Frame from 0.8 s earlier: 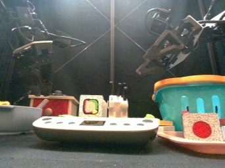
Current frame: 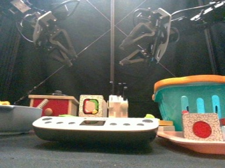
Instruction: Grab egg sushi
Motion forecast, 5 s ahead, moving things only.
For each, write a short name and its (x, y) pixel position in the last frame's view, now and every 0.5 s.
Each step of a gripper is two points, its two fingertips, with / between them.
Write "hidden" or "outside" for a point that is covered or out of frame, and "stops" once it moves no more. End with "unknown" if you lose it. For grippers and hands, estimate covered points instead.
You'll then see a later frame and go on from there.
teal basket with orange handle: (193, 103) (193, 103) (193, 103) (193, 103) (193, 103) (193, 103) (193, 103) (193, 103) (193, 103) (194, 103) (199, 103)
robot's left gripper: (69, 60)/(72, 52) (77, 64)/(78, 58) (75, 68)/(74, 61) (72, 60)/(71, 51) (71, 56)/(69, 47) (69, 59)/(67, 52) (68, 61)/(67, 55) (68, 62)/(66, 55) (67, 63)/(66, 57) (66, 65)/(65, 60) (65, 66)/(65, 61)
robot's right gripper: (126, 43)/(125, 61) (121, 53)/(128, 71) (121, 52)/(132, 69) (120, 35)/(130, 55) (119, 35)/(137, 53) (118, 50)/(140, 64) (117, 59)/(142, 71) (119, 57)/(143, 70) (125, 63)/(138, 73) (144, 85)/(143, 88) (158, 99)/(151, 100)

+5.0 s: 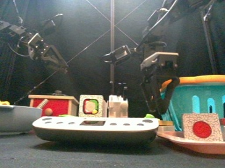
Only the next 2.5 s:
robot's right gripper: (158, 99)/(151, 100) (164, 114)/(153, 111) (165, 120)/(154, 116) (164, 120)/(154, 116) (163, 122)/(153, 117) (163, 123)/(154, 118)

